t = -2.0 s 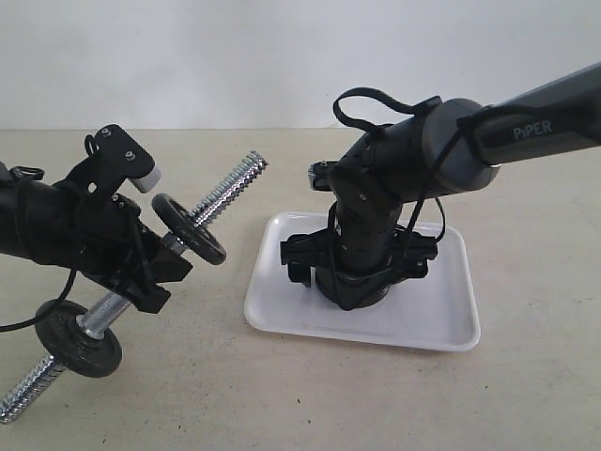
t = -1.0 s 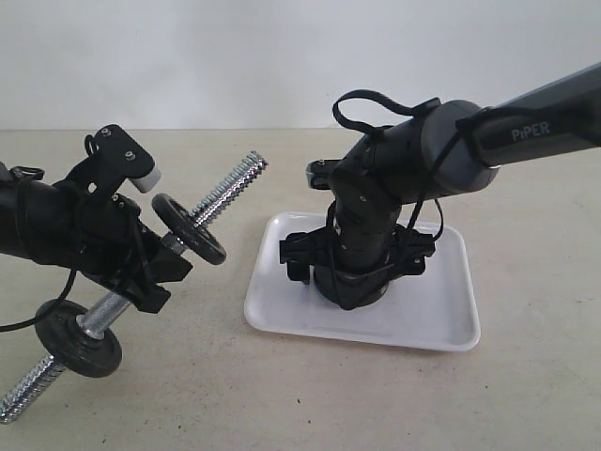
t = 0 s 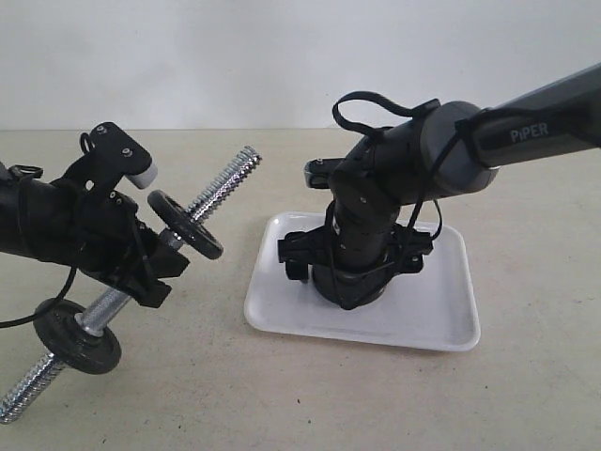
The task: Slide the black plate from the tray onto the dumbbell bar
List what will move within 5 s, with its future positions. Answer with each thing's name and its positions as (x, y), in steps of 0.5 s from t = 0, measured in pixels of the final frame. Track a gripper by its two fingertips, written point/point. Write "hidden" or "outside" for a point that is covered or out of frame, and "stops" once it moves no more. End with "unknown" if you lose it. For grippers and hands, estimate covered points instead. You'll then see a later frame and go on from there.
black weight plate: (348, 285) (345, 284) (342, 283) (344, 283) (347, 284) (349, 286) (358, 271) (367, 256) (373, 237) (378, 217) (369, 199)
chrome dumbbell bar with black plates: (131, 282) (131, 282) (131, 282) (131, 282) (131, 282) (131, 283) (131, 288) (130, 293) (130, 295) (131, 297) (134, 303)
robot's left gripper: (173, 246)/(186, 260) (173, 246)/(186, 260) (173, 246)/(186, 260) (173, 246)/(186, 260) (173, 247)/(186, 261) (172, 249)/(185, 263) (172, 258)/(184, 273) (174, 261)/(186, 276) (174, 262)/(186, 276) (176, 264)/(188, 279) (182, 270)/(192, 286)
robot's right gripper: (303, 280)/(383, 276) (293, 271)/(372, 268) (305, 281)/(384, 276) (312, 282)/(381, 278) (313, 282)/(382, 277) (314, 282)/(383, 271) (320, 260)/(391, 244) (339, 250)/(410, 238) (324, 232)/(389, 234) (335, 206)/(391, 219) (332, 183)/(375, 205)

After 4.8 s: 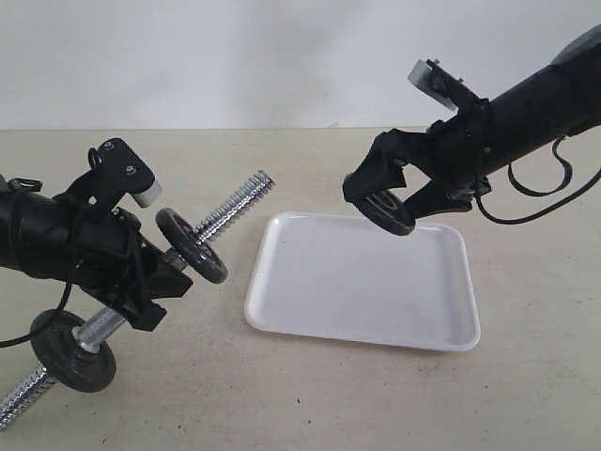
black weight plate: (380, 206) (351, 188) (342, 181) (329, 182) (326, 181) (324, 179) (317, 181) (316, 182) (307, 180) (305, 184) (269, 219)
chrome dumbbell bar with black plates: (132, 300) (137, 309) (145, 320) (158, 308) (162, 308) (166, 308) (166, 308) (167, 308) (175, 303) (177, 303) (182, 301)
robot's left gripper: (178, 267)/(189, 282) (188, 278)/(197, 296) (197, 292)/(204, 312) (210, 277)/(218, 295) (213, 285)/(221, 303) (217, 274)/(226, 291) (218, 273)/(227, 289) (221, 274)/(230, 290) (225, 267)/(234, 284) (227, 267)/(235, 284) (230, 263)/(239, 280)
robot's right gripper: (346, 194)/(395, 212) (323, 172)/(362, 198) (315, 161)/(351, 194) (303, 162)/(339, 196) (301, 155)/(337, 194) (296, 158)/(332, 196) (288, 161)/(325, 198) (288, 160)/(325, 197) (281, 157)/(317, 197) (277, 164)/(314, 202) (238, 202)/(284, 227)

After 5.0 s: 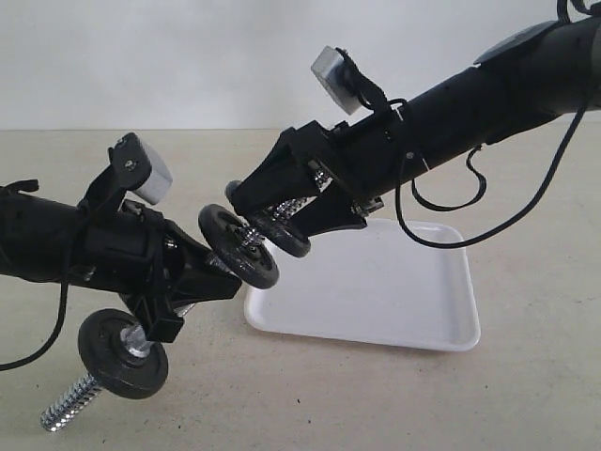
black weight plate: (269, 219) (269, 217) (264, 221) (255, 229) (246, 234) (234, 224) (223, 213) (216, 206) (231, 212) (245, 218) (246, 219)
chrome dumbbell bar with black plates: (182, 301) (182, 300) (182, 300) (182, 300) (178, 301) (170, 292) (162, 284) (159, 277) (174, 278) (190, 278) (190, 279)
robot's left gripper: (230, 263)/(239, 280) (230, 261)/(239, 278) (230, 261)/(239, 278) (230, 261)/(239, 278) (226, 260)/(235, 277) (224, 259)/(233, 275) (198, 247)/(210, 261) (201, 236)/(216, 244) (223, 229)/(238, 232) (230, 242)/(245, 244) (230, 242)/(244, 244)
robot's right gripper: (238, 202)/(284, 227) (238, 199)/(284, 224) (238, 199)/(284, 224) (238, 199)/(284, 224) (226, 189)/(276, 225) (285, 152)/(327, 198) (305, 159)/(344, 193) stops

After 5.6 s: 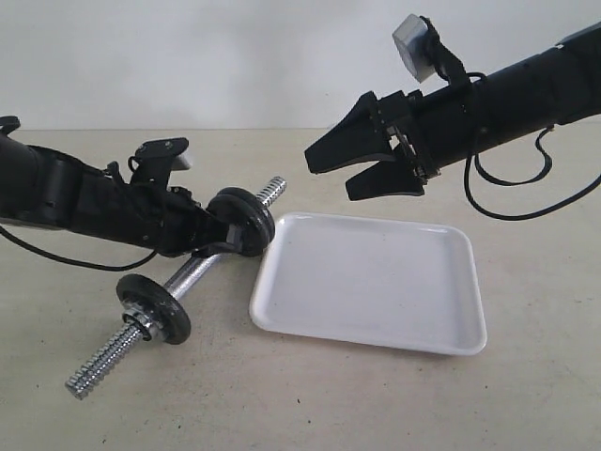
chrome dumbbell bar with black plates: (190, 279) (203, 278) stops
robot's left gripper: (229, 239)/(247, 242) (240, 212)/(262, 213) (226, 120)/(262, 125) outside outside stops
robot's right gripper: (307, 163)/(344, 192) (307, 163)/(344, 192) (308, 161)/(345, 186) outside outside stops

